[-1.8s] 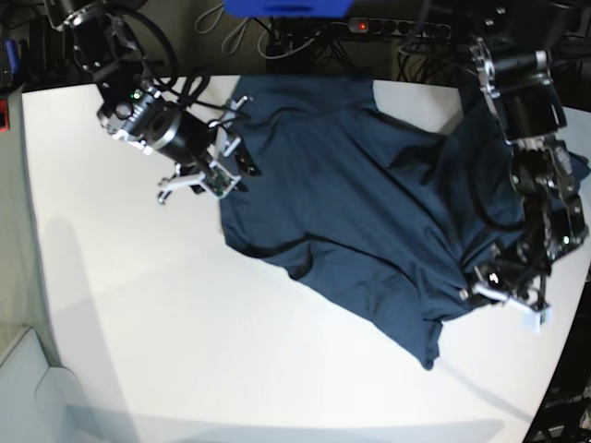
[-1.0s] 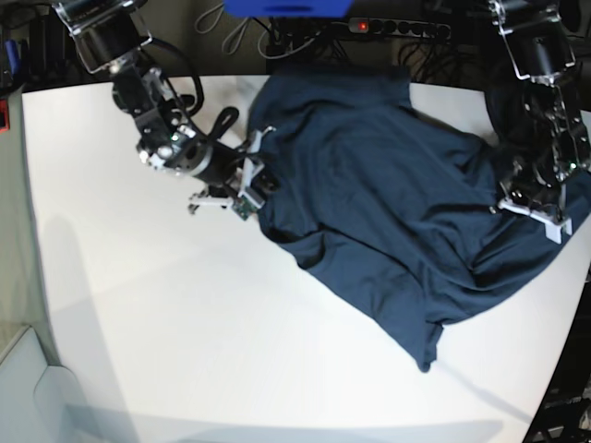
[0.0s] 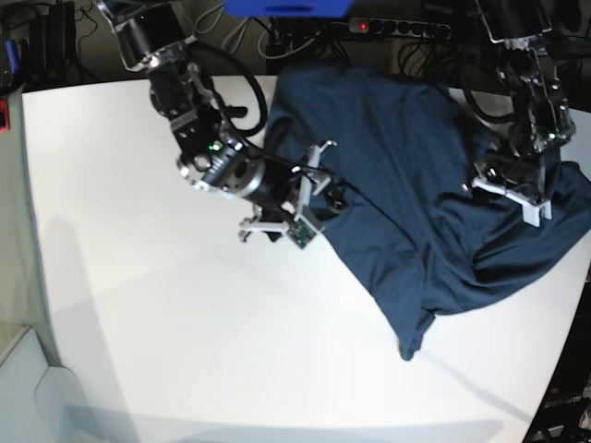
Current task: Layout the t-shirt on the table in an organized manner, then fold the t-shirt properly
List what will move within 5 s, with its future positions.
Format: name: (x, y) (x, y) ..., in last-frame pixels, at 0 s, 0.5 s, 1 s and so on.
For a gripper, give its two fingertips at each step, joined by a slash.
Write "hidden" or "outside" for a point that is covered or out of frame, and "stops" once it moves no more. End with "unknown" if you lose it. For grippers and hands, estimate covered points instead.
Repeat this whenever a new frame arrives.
dark blue t-shirt: (420, 192) (420, 192) (422, 192) (417, 195) (401, 202) (395, 197) (393, 189) stops
robot's left gripper: (485, 200)/(477, 203) (487, 189)/(479, 192) (487, 190)/(479, 193) (486, 189)/(479, 192) (487, 187)/(479, 190) (505, 185)/(498, 188) (525, 238)/(516, 240) (436, 216)/(427, 218) (453, 198)/(444, 200) stops
robot's right gripper: (341, 207)/(319, 228) (349, 203)/(329, 220) (353, 196)/(342, 206) (345, 251)/(342, 253) (289, 282)/(286, 283) (244, 250)/(241, 251) (273, 186)/(270, 188) (252, 176)/(238, 192) (317, 244)/(290, 266) (330, 241)/(303, 256) (308, 255)/(307, 256)

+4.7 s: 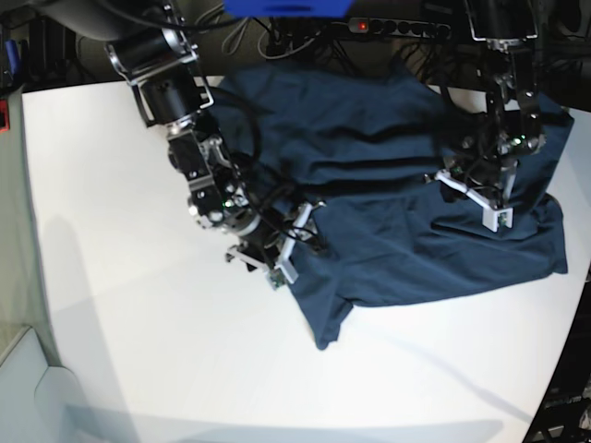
dark blue t-shirt: (391, 187) (391, 187) (377, 192) (370, 195) (368, 196) (368, 196) (368, 196) (364, 197) (323, 203) (331, 197) (331, 197)
robot's left gripper: (453, 195)/(445, 196) (453, 195)/(445, 197) (462, 193)/(453, 195) (462, 194)/(453, 196) (468, 194)/(459, 195) (468, 194)/(459, 195) (468, 196)/(459, 197) (468, 195)/(459, 196) (479, 200)/(470, 201) (492, 190)/(483, 191) (487, 231)/(478, 233)
robot's right gripper: (321, 249)/(294, 263) (309, 260)/(307, 261) (232, 304)/(230, 305) (173, 291)/(154, 288) (255, 280)/(232, 291) (254, 301)/(230, 317) (242, 277)/(220, 295) (227, 292)/(215, 300) (178, 293)/(176, 294) (174, 278)/(147, 292) (240, 283)/(210, 301)

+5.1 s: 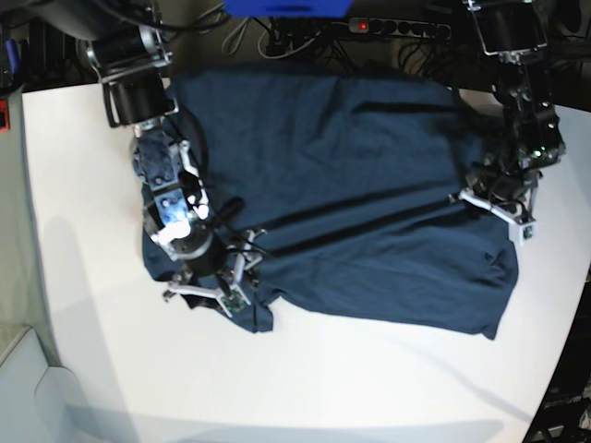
dark blue t-shirt: (331, 197) (332, 194) (331, 194) (328, 194) (327, 194) (324, 198) (322, 199) (320, 200) (319, 201) (277, 205) (273, 207)
robot's left gripper: (478, 211)/(469, 213) (491, 189)/(483, 192) (491, 191)/(482, 193) (490, 192)/(482, 194) (490, 191)/(482, 193) (491, 188)/(482, 191) (489, 195)/(481, 197) (501, 263)/(491, 265) (487, 284)/(478, 286) (481, 269)/(472, 270) (507, 295)/(498, 295)
robot's right gripper: (256, 289)/(227, 307) (270, 289)/(243, 306) (258, 288)/(247, 294) (239, 295)/(236, 296) (236, 293)/(232, 296) (203, 332)/(201, 333) (201, 341)/(171, 359) (194, 276)/(177, 285) (175, 252)/(174, 252) (121, 290)/(120, 290) (116, 354)/(115, 355)

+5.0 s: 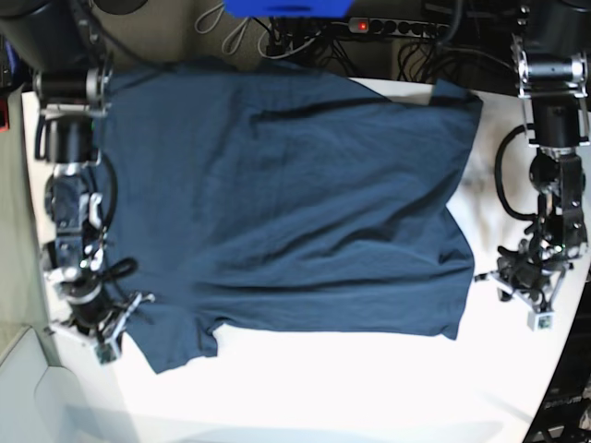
dark blue t-shirt: (273, 207) (273, 207) (274, 207) (276, 213) (282, 223) stops
robot's left gripper: (507, 295)/(498, 295) (459, 243)/(449, 243) (454, 240)/(445, 240) (483, 245)/(475, 246) (506, 263)/(497, 262) (515, 260)/(506, 259) (510, 128)/(479, 137) (483, 95)/(454, 110) (471, 94)/(448, 107) (464, 111)/(441, 122) (455, 121)/(445, 127)
robot's right gripper: (116, 354)/(115, 355) (157, 247)/(155, 248) (156, 221)/(155, 221) (148, 242)/(147, 242) (158, 292)/(157, 292) (130, 279)/(129, 279) (157, 208)/(140, 215) (160, 204)/(142, 211) (160, 200)/(143, 208) (162, 196)/(145, 203) (162, 196)/(145, 203)

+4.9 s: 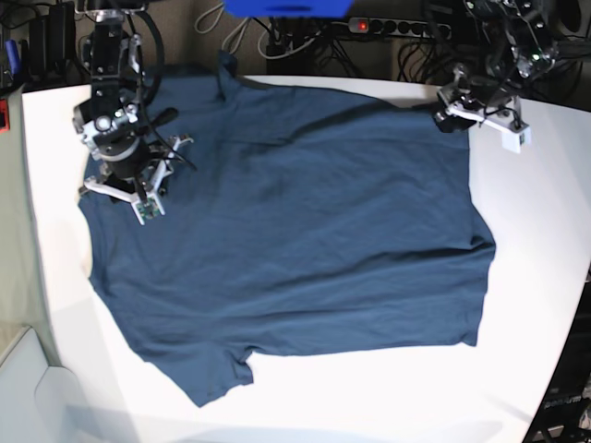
dark blue t-shirt: (282, 223) (280, 226) (276, 233) (273, 237) (273, 237) (273, 237) (273, 237) (273, 237) (279, 231) (285, 224) (291, 221)
robot's left gripper: (460, 119)/(442, 128) (446, 177)/(444, 178) (387, 244)/(385, 245) (401, 244)/(381, 252) (375, 217)/(354, 217) (384, 205)/(363, 203) (376, 204)/(357, 203) (390, 214)/(389, 214) (450, 163)/(448, 163) (517, 125)/(516, 124) (531, 114)/(530, 113)

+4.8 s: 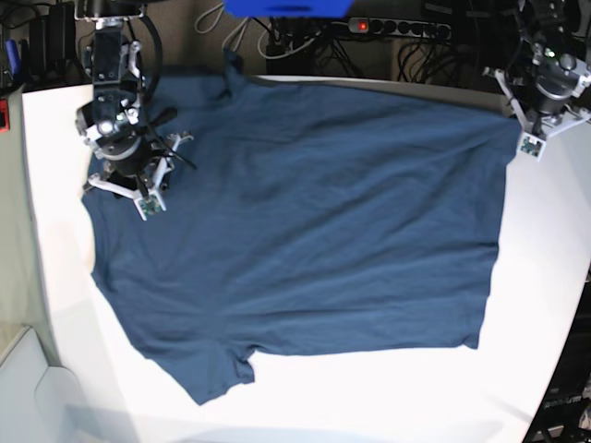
dark blue t-shirt: (289, 221) (292, 221) (295, 220) (292, 226) (289, 232) (289, 234) (295, 231) stops
robot's left gripper: (528, 119)/(527, 118) (537, 117)/(526, 112) (547, 146)/(523, 137) (505, 163)/(482, 158) (486, 193)/(465, 189) (504, 193)/(482, 189) (511, 190)/(490, 185) (574, 205)/(541, 198) (546, 142)/(514, 136) (535, 131)/(504, 128) (538, 126)/(507, 124)
robot's right gripper: (165, 190)/(148, 198) (165, 188)/(148, 196) (151, 198)/(139, 204) (146, 197)/(146, 198) (133, 222)/(132, 222) (134, 218)/(133, 219) (132, 200)/(131, 200) (136, 149)/(116, 159) (147, 112)/(123, 123) (143, 111)/(118, 122) (140, 111)/(116, 121)

